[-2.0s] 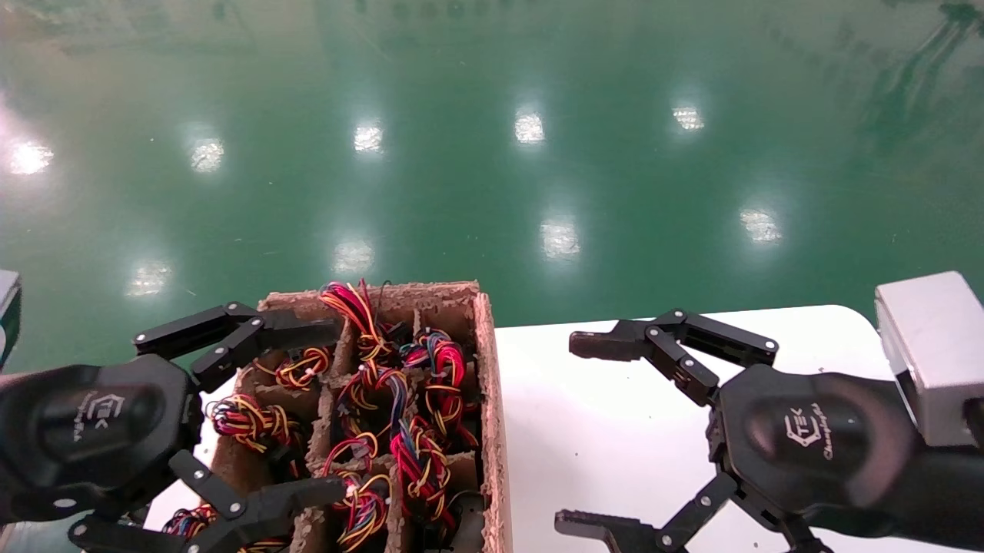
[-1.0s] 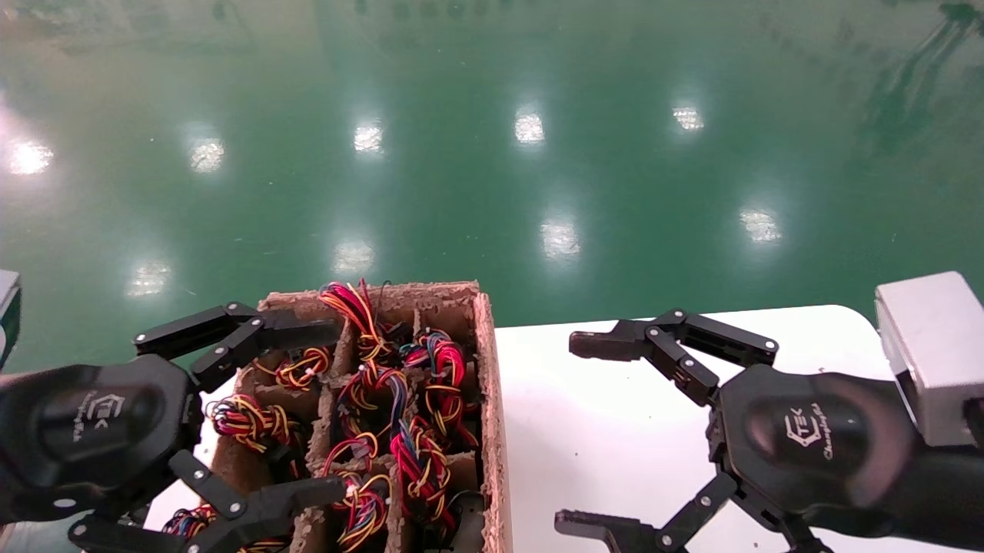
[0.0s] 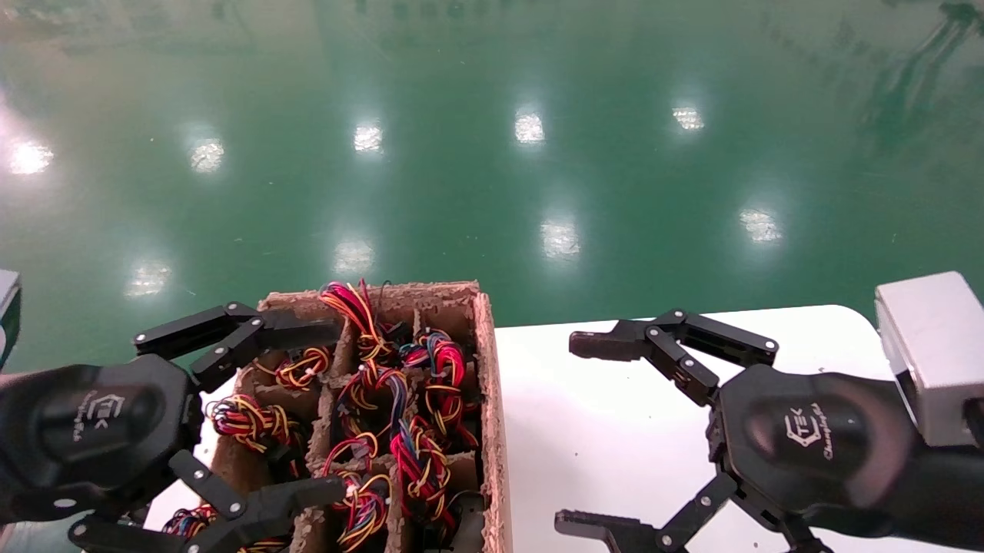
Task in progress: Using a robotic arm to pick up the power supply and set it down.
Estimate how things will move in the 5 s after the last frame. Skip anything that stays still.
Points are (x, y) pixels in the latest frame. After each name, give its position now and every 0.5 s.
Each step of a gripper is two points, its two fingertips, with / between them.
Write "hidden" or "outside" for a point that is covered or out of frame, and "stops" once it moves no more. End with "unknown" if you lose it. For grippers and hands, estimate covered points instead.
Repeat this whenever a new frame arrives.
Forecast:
gray power supply with colored cables: (446, 427) (446, 427) (446, 427) (446, 427) (446, 427) (446, 427) (446, 427) (446, 423) (448, 392) (474, 296) (575, 225)
robot's left gripper: (342, 487)/(337, 334) (342, 487)/(337, 334) (348, 476)/(344, 340) (364, 443)/(359, 361) (370, 412)/(368, 385) (370, 402)/(369, 395) stops
robot's right gripper: (596, 528)/(598, 386) (596, 528)/(598, 386) (576, 468)/(589, 354) (478, 412)/(506, 336) (442, 414)/(470, 349) (452, 414)/(475, 360) (459, 416)/(470, 387) (462, 404)/(465, 396) (457, 361)/(459, 357) (492, 207)/(494, 204) (649, 71)/(651, 70)

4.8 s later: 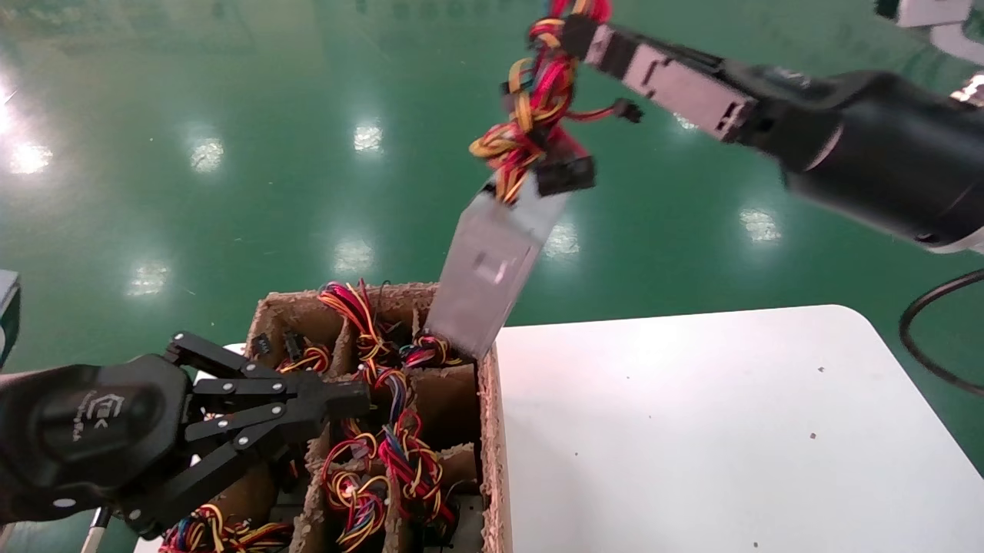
gray power supply with colored cables: (507, 210) (677, 248) (811, 287) (809, 309) (825, 308) (831, 313) (827, 310) (825, 312) stops
robot's right gripper: (576, 93)/(577, 92) (752, 107)/(754, 106) (837, 213)/(839, 212) (855, 241)/(857, 241) (884, 247)/(887, 247) (886, 264)/(889, 263) (896, 262)/(899, 262) (882, 259)/(885, 259) (860, 272)/(863, 271) (864, 275)/(871, 273) (870, 275)/(896, 270)

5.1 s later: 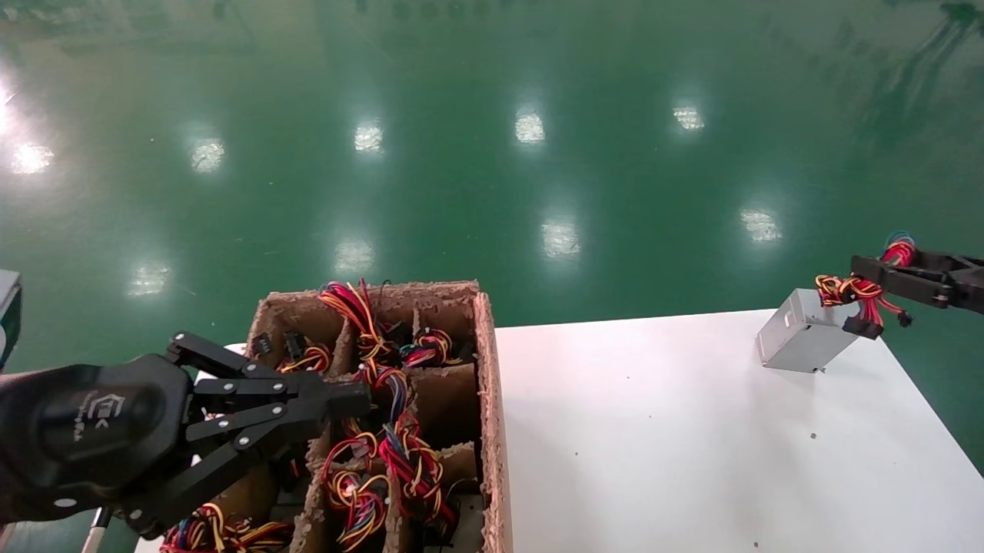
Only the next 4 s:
robot's left gripper: (370, 402)/(369, 395) (370, 402)/(369, 395) (370, 402)/(369, 395) (370, 402)/(369, 395) (370, 413)/(368, 385) (363, 445)/(359, 360) (348, 477)/(343, 339) (342, 487)/(337, 334) (342, 487)/(337, 334)
robot's right gripper: (874, 275)/(905, 269) (876, 257)/(927, 244) (845, 235)/(898, 215) (785, 228)/(830, 197) (715, 256)/(750, 210) (646, 347)/(667, 269) (597, 529)/(598, 387) (595, 548)/(594, 398) (596, 533)/(598, 389)

